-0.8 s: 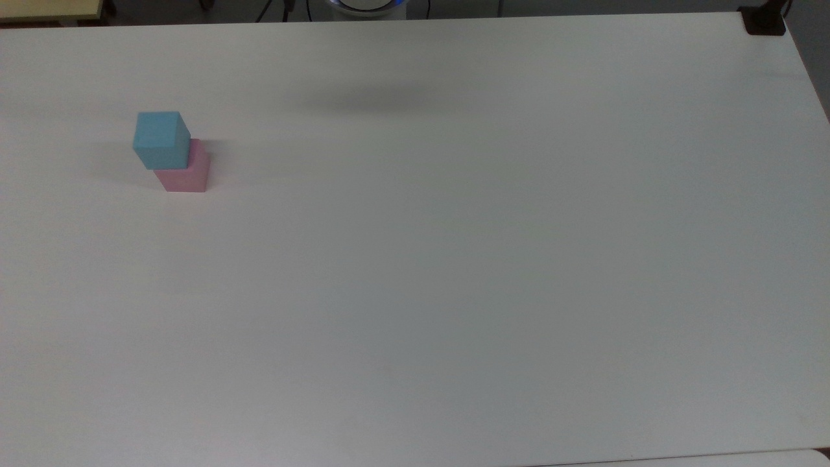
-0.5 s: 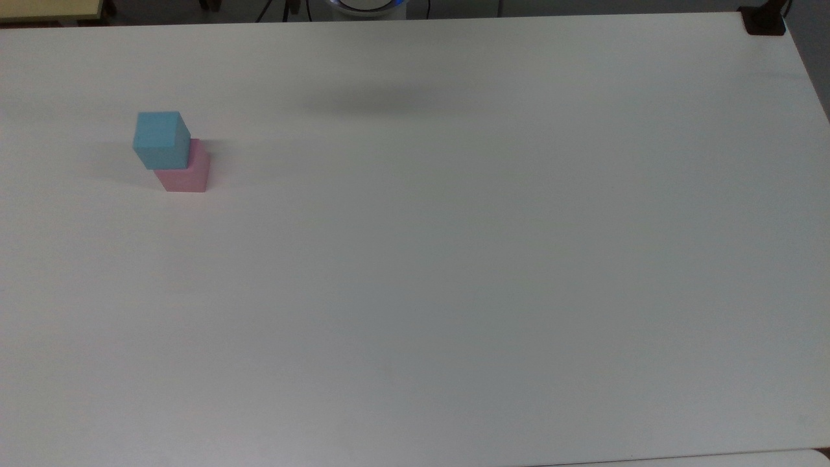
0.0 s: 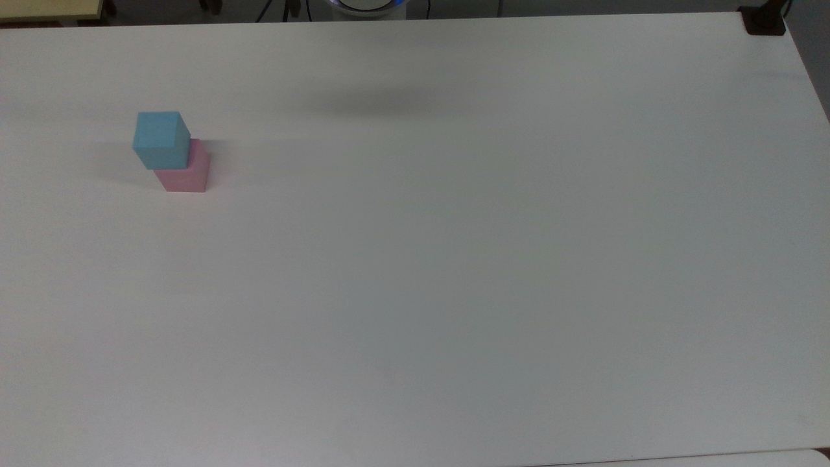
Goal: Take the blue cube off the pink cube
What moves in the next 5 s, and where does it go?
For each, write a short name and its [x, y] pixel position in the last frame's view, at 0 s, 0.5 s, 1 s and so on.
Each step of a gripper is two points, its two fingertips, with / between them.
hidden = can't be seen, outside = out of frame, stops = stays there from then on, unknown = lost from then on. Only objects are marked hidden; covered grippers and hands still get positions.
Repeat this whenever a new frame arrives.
black robot gripper: [217, 14]/[296, 16] [217, 14]/[296, 16] [218, 14]/[297, 16] [220, 13]/[299, 16] [221, 10]/[300, 12] [222, 5]/[301, 6] outside [110, 41]/[181, 42] [109, 98]/[180, 100] [115, 122]/[183, 125] [131, 139]/[185, 139]

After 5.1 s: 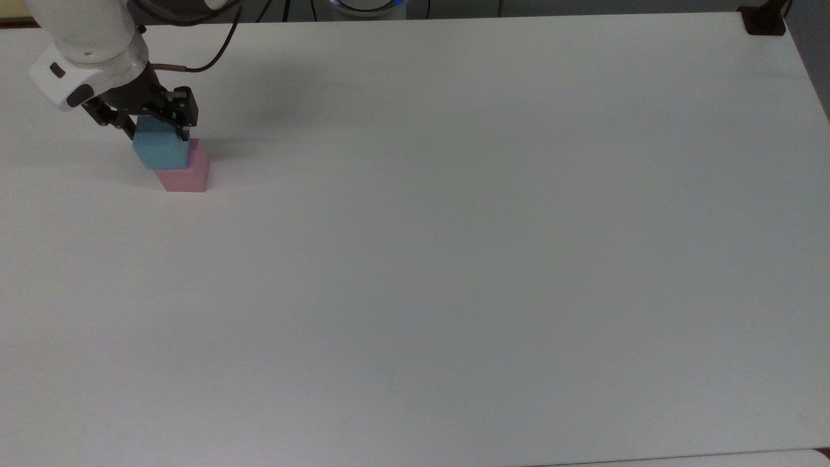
blue cube: [161, 140] [161, 140] [161, 140] [161, 140] [163, 138] [132, 132] [95, 146] [64, 145] [64, 143] [72, 145] [74, 145]
black robot gripper: [134, 140]/[185, 140] [129, 135]/[179, 136] [122, 131]/[179, 132] [124, 134]/[190, 134] [138, 132]/[180, 136] [106, 123]/[150, 129] [69, 136]/[112, 143] [38, 134]/[80, 143] [37, 132]/[78, 140] [30, 135]/[89, 139] [7, 108]/[69, 117]

